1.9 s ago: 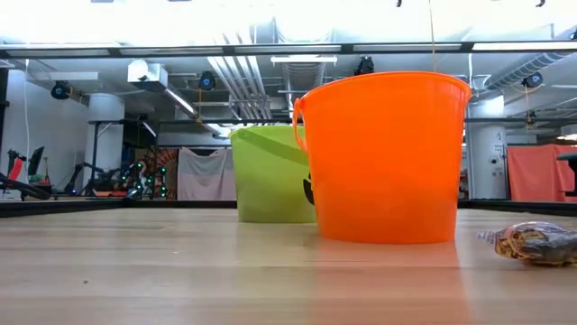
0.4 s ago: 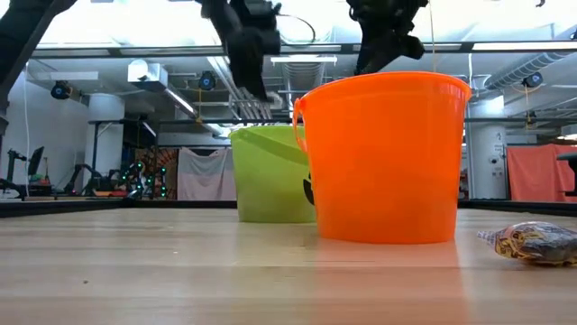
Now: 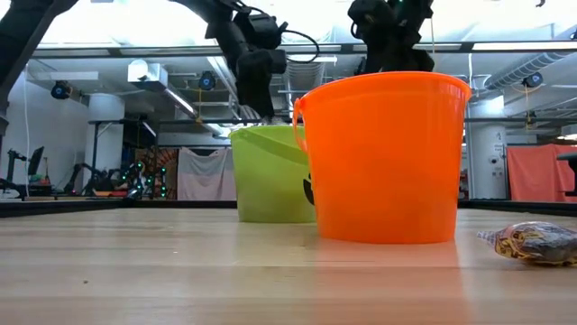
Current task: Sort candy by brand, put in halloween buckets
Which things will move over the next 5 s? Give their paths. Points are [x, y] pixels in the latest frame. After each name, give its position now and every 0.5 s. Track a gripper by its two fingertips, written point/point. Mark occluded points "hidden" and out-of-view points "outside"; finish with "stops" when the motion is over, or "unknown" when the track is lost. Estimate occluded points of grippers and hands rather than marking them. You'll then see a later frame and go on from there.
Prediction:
robot's left gripper: [271, 118]/[272, 115] [264, 100]/[267, 92] outside outside outside outside outside outside outside outside outside
robot's right gripper: [368, 83]/[377, 90] [399, 61]/[407, 74] outside outside/[549, 210] [573, 270]/[548, 261] [570, 185]/[570, 185] outside outside [297, 73]/[297, 73] [299, 109]/[299, 109] [302, 112]/[303, 113]

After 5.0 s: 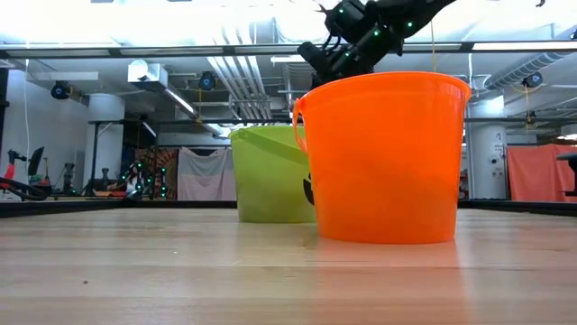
robot's left gripper: outside [227, 6]/[234, 6] [209, 29]/[216, 29] outside outside [138, 25]/[135, 10] [156, 104]/[157, 97] [153, 80]/[151, 78] stops
robot's right gripper: [302, 112]/[303, 113] [301, 105]/[307, 112] [300, 59]/[303, 65] [323, 64]/[323, 68] [320, 64]/[320, 68] [321, 70]/[321, 73] [322, 76]/[323, 78] [322, 76]/[323, 78] [322, 75]/[323, 78] [323, 64]/[323, 67] outside

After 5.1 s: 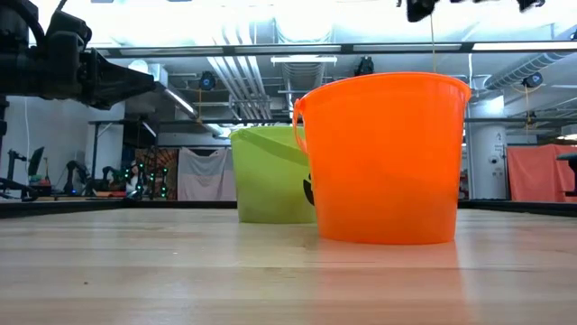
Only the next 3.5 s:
robot's right gripper: outside [440, 61]/[436, 64] [457, 94]/[453, 95] stops

